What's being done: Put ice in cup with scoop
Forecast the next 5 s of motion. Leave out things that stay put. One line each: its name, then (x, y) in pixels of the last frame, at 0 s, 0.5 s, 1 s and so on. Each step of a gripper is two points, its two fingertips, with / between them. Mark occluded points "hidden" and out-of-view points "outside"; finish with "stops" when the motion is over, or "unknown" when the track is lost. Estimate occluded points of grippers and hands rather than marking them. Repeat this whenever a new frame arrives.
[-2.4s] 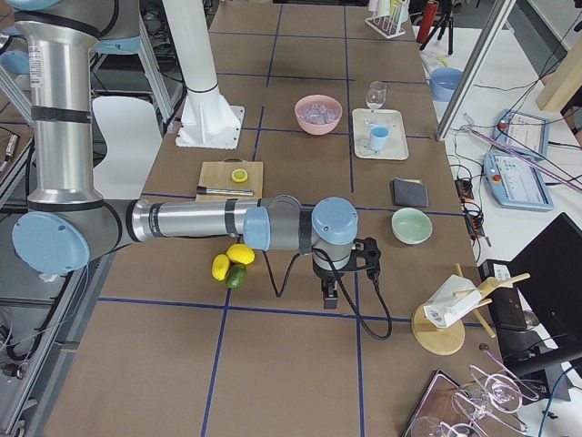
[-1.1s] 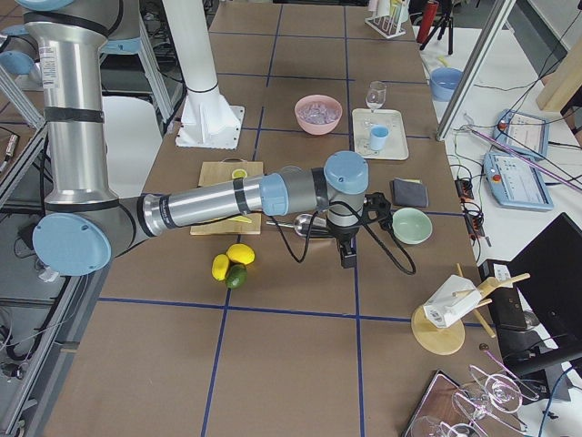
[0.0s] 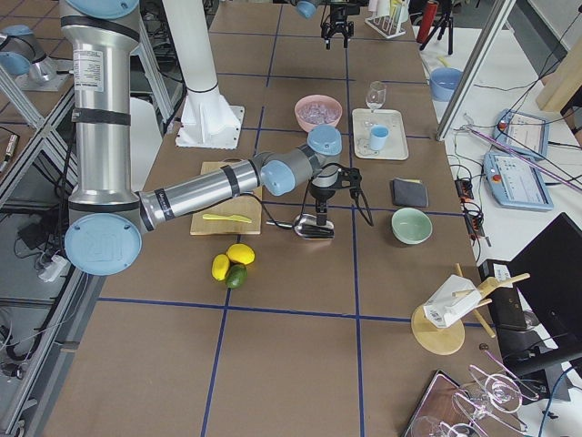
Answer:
metal scoop: (308, 227) (308, 227) (308, 227) (308, 227) (308, 227) (310, 224) (312, 221) (313, 217) (322, 196) (331, 170) (341, 145)
robot's left gripper: (344, 49)/(328, 50) (342, 54)/(324, 55) (338, 66)/(320, 67) stops
robot's right gripper: (321, 200)/(321, 224) (295, 206)/(291, 229) (285, 210)/(281, 231) (284, 214)/(280, 234) (281, 222)/(279, 233) (280, 225)/(279, 233) (279, 226)/(278, 233) (282, 220)/(282, 224) (299, 184)/(299, 190) (307, 168)/(307, 173) (314, 162)/(317, 165)

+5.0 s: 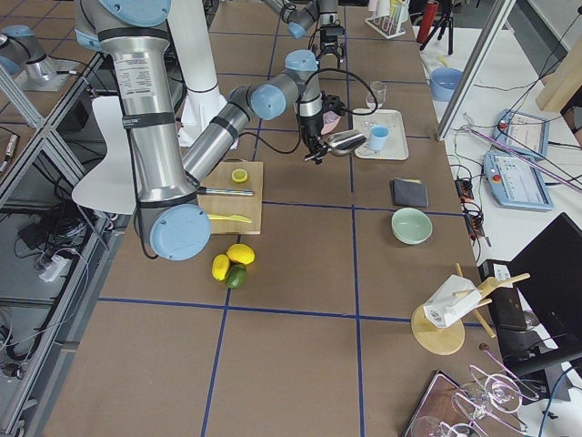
metal scoop: (341, 144) (338, 138) (335, 132) (333, 127) (331, 121) (329, 115) (325, 110) (321, 111) (317, 112) stops
robot's left gripper: (337, 70)/(319, 71) (331, 78)/(313, 79) (326, 95)/(307, 96) (325, 100)/(307, 101) (325, 102)/(307, 102) stops
robot's right gripper: (315, 161)/(318, 164) (318, 144)/(323, 145) (320, 142)/(326, 143) (319, 136)/(324, 137) (318, 128)/(323, 128) (317, 123)/(323, 123) (317, 114)/(323, 114) (315, 112)/(320, 112) (314, 116)/(319, 115) stops

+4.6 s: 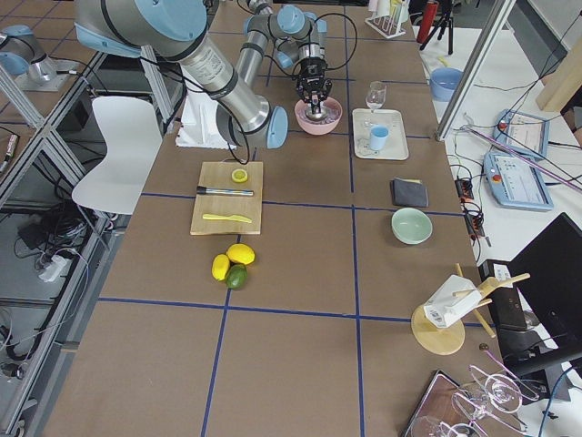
robot's right gripper: (314, 115)/(319, 114) (313, 117)/(318, 116) (314, 123)/(319, 122) (314, 128)/(320, 126) (315, 128)/(320, 127) (314, 131)/(319, 130) stops

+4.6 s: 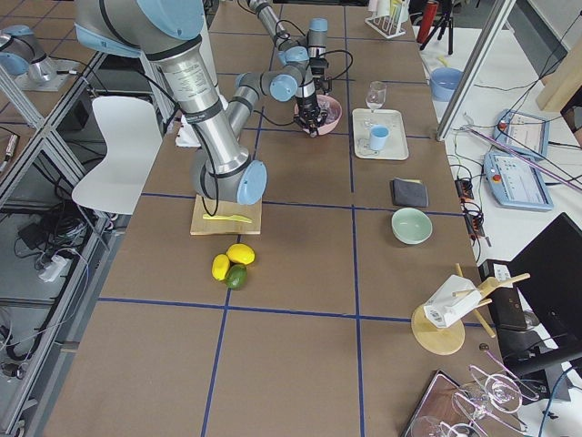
metal scoop: (316, 118) (318, 113) (320, 107) (330, 101) (339, 95) (348, 93) (357, 92) (362, 103) (363, 113) (364, 122) (365, 127)
robot's left gripper: (323, 102)/(304, 101) (323, 102)/(305, 101) (323, 101)/(305, 101) (326, 99)/(308, 99) (333, 90)/(315, 90) (347, 66)/(329, 70) (356, 42)/(342, 48) (357, 23)/(346, 30) (355, 13)/(345, 20) stops
robot's right gripper: (312, 135)/(317, 135) (312, 133)/(317, 133) (315, 127)/(320, 126) (323, 121)/(329, 121) (331, 114)/(336, 115) (335, 109)/(341, 110) (338, 112)/(343, 114) (336, 122)/(340, 125) (344, 129)/(347, 133) (346, 136)/(349, 139) (342, 132)/(345, 135)

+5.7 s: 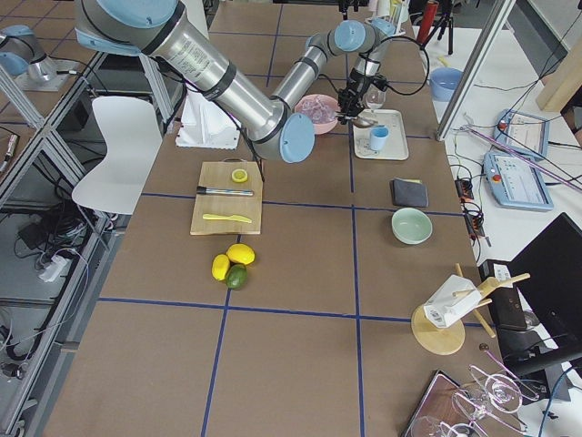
metal scoop: (362, 120) (361, 119) (361, 118) (361, 118) (363, 122) (365, 125) (366, 129) (355, 159) (342, 189) (323, 210) (315, 217)
robot's right gripper: (339, 122)/(342, 125) (340, 119)/(343, 121) (339, 117)/(341, 120) (338, 118)/(340, 120) (337, 116)/(340, 119) (336, 114)/(339, 117) (338, 131)/(341, 134) (333, 170)/(335, 174) (308, 191)/(309, 195) (290, 212)/(289, 216) (279, 218)/(278, 222)

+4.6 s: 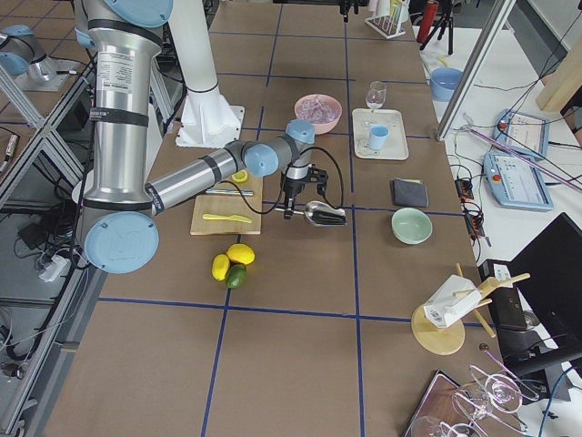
metal scoop: (319, 214) (314, 217) (309, 220) (309, 220) (309, 220) (309, 220) (309, 220) hidden hidden hidden hidden
robot's left gripper: (355, 15)/(345, 23) (355, 16)/(346, 23) (355, 16)/(346, 24) (356, 17)/(347, 24) (356, 17)/(347, 24) (354, 14)/(346, 22) (351, 3)/(344, 11) outside outside stops
robot's right gripper: (287, 214)/(287, 218) (278, 219)/(278, 223) (280, 221)/(279, 226) (280, 217)/(280, 225) (294, 201)/(292, 221) (321, 205)/(322, 227) (321, 235)/(328, 260) (312, 256)/(320, 285) (308, 260)/(316, 290) (306, 266)/(312, 297) (305, 267)/(309, 299)

